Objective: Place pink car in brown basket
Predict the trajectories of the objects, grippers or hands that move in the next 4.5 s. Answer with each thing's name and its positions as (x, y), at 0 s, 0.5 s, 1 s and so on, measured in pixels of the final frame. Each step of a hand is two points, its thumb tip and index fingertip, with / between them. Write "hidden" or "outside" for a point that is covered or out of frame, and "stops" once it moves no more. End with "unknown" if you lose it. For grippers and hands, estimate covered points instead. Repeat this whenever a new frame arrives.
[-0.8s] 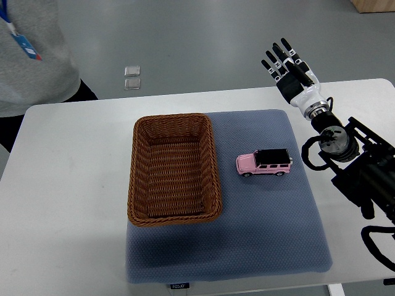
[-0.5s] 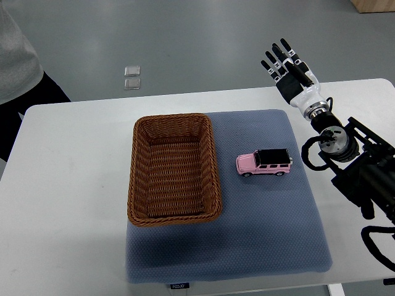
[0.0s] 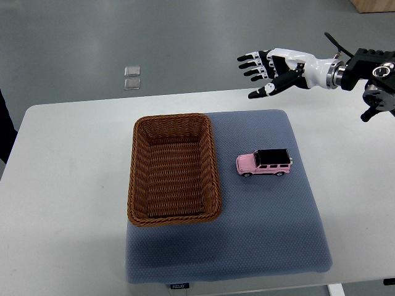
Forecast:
pink toy car: (264, 163) (264, 163) (264, 163) (257, 146) (245, 117) (209, 114) (180, 140) (172, 158) (176, 160) (177, 160)
black and white robot hand: (249, 96)/(251, 80) (257, 129)/(251, 109) (265, 161)/(250, 139) (262, 157)/(245, 133) (252, 128)/(237, 103) (218, 124)/(204, 98) (189, 150)/(175, 125) (182, 166)/(167, 137) (200, 120)/(199, 100) (259, 81)/(260, 63)

